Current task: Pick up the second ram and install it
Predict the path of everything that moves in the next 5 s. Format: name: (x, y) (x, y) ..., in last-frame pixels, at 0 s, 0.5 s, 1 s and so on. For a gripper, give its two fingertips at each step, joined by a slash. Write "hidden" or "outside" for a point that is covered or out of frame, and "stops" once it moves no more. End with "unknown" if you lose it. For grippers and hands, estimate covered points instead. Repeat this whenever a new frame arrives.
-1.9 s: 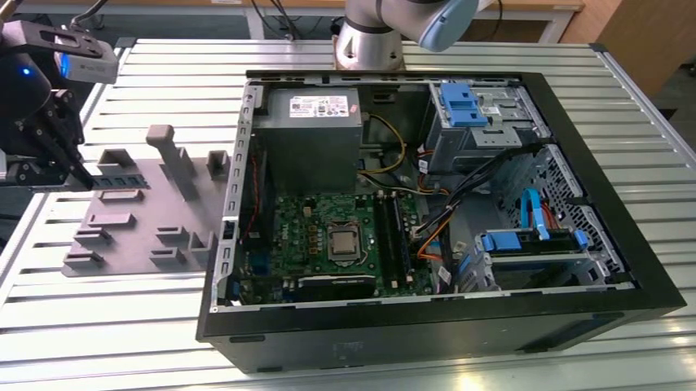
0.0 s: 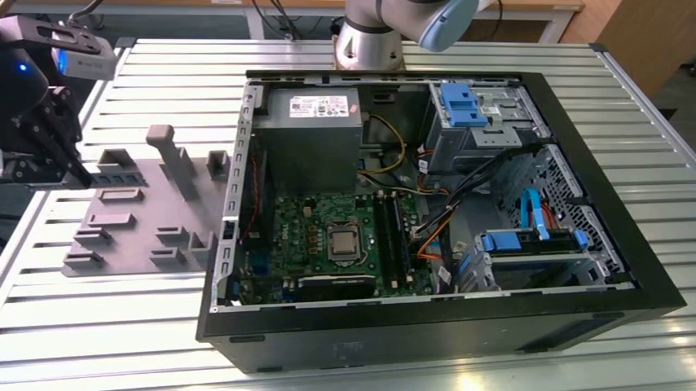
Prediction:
blue RAM stick: (86, 181) (83, 179) (80, 176) (77, 173) (74, 169) (71, 165) (67, 161) (62, 156) (55, 150) (49, 144) (43, 137)
gripper: (82, 185)/(80, 188) (80, 183)/(78, 186) (77, 180)/(76, 183) (74, 177)/(72, 180) (71, 174)/(69, 177) (68, 170)/(66, 173) (64, 166)/(62, 169) (60, 162)/(59, 165) (56, 157)/(54, 161) (50, 151)/(48, 154) (43, 144)/(41, 147)

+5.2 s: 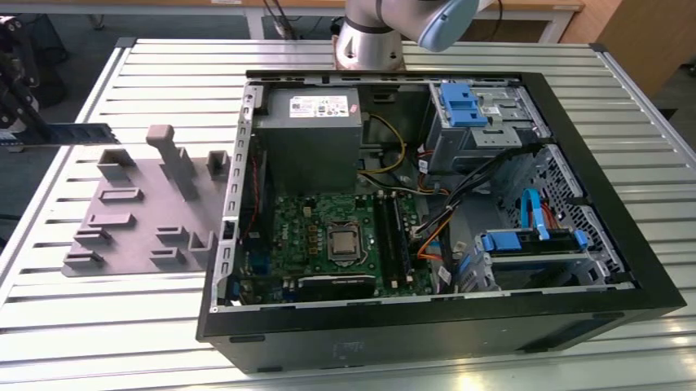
blue RAM stick: (40, 135) (38, 132) (42, 131) (51, 130) (75, 130) (99, 130) (123, 129) (148, 129) (172, 128) (195, 127) (218, 127)
gripper: (41, 141)/(39, 144) (37, 137)/(35, 140) (37, 137)/(35, 140) (49, 137)/(47, 140) (73, 136)/(71, 139) (97, 136)/(96, 139) (121, 135)/(120, 138) (145, 135)/(143, 138) (168, 134)/(167, 137) (191, 134)/(190, 137) (214, 133)/(213, 136)

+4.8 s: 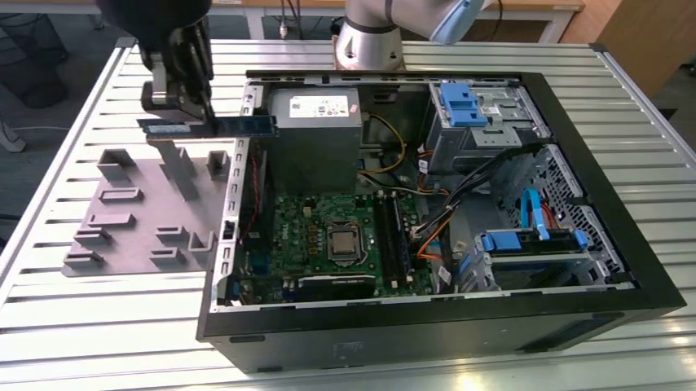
blue RAM stick: (209, 127) (232, 127) (255, 127) (277, 126) (304, 125) (330, 125) (352, 125) (374, 125) (396, 124) (404, 124) (406, 124)
gripper: (205, 133)/(204, 136) (227, 133)/(227, 136) (250, 133)/(250, 135) (272, 132)/(272, 135) (294, 132)/(294, 134) (327, 131)/(327, 134) (348, 130)/(349, 133) (370, 130)/(370, 133) (391, 129)/(391, 132) (396, 129)/(397, 132) (397, 129)/(398, 132)

